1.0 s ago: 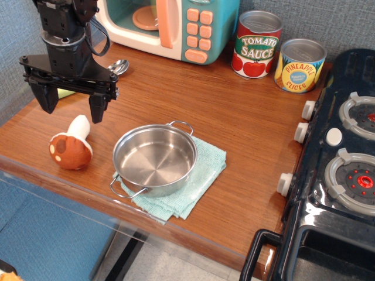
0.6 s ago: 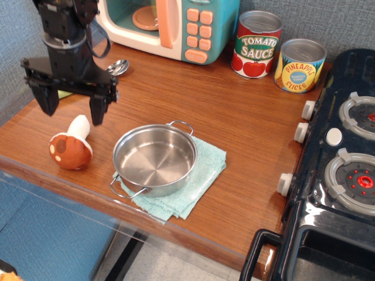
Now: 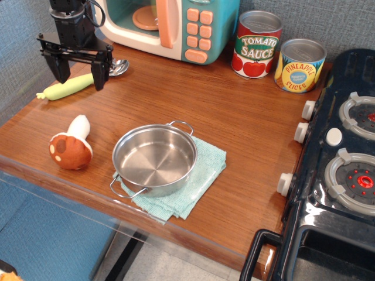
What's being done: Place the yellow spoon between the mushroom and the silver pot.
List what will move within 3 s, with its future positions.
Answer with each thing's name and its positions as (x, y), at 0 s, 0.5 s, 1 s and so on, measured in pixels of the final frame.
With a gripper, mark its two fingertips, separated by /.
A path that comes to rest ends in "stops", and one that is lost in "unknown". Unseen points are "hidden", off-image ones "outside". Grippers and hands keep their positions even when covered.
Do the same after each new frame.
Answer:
yellow-handled spoon: (81, 81) (76, 77) (76, 77) (78, 79) (84, 71) (138, 101) (146, 109)
black robot gripper: (63, 83)/(99, 90) (64, 76)/(94, 85) (62, 79)/(88, 90) (65, 81)/(81, 88) (73, 74)/(92, 78) (126, 105)/(145, 109) (134, 114)/(153, 118)

